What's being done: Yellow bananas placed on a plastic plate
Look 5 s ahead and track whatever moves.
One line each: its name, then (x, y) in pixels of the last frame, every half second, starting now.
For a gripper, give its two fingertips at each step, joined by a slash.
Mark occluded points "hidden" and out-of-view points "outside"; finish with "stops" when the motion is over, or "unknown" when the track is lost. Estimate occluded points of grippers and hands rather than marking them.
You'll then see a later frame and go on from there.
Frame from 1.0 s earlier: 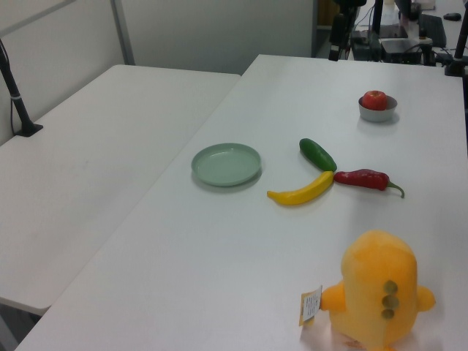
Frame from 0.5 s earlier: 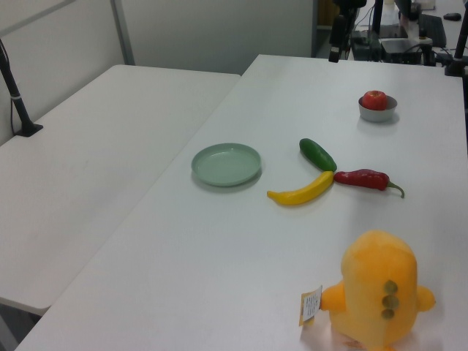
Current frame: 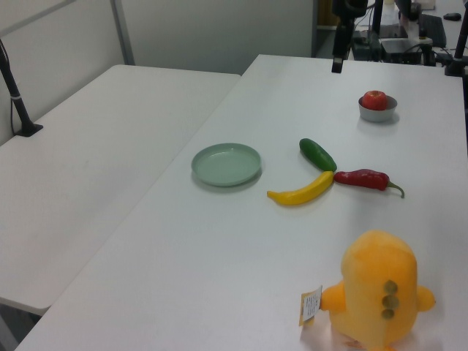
yellow banana: (303, 193) (303, 193) (303, 193) (303, 193) (303, 193) (303, 193) (303, 191) (299, 174) (283, 145) (253, 136) (229, 146)
red chili pepper: (365, 179) (365, 179) (365, 179) (365, 179) (365, 179) (365, 179) (394, 186) (407, 189) stops
gripper: (341, 61)/(336, 73) (338, 85)/(350, 98) (333, 114)/(352, 127) (317, 146)/(335, 161) (305, 171)/(322, 188) (304, 189)/(318, 205) (306, 194)/(311, 199) (303, 188)/(308, 193) (282, 149)/(283, 155) (249, 141)/(247, 145) (225, 148)/(221, 152)

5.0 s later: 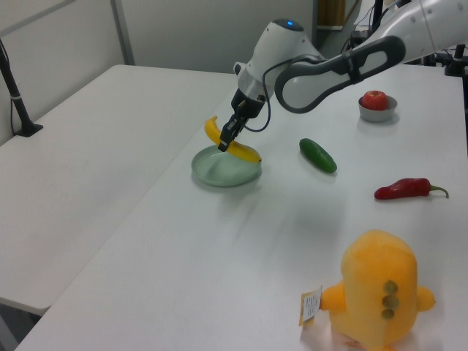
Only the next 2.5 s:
yellow banana: (230, 146) (224, 157) (208, 165) (212, 167) stops
gripper: (226, 147)/(222, 151) (222, 155)/(215, 160) (225, 146)/(212, 157) (240, 108)/(225, 118) (288, 65)/(274, 74) (358, 38)/(343, 47)

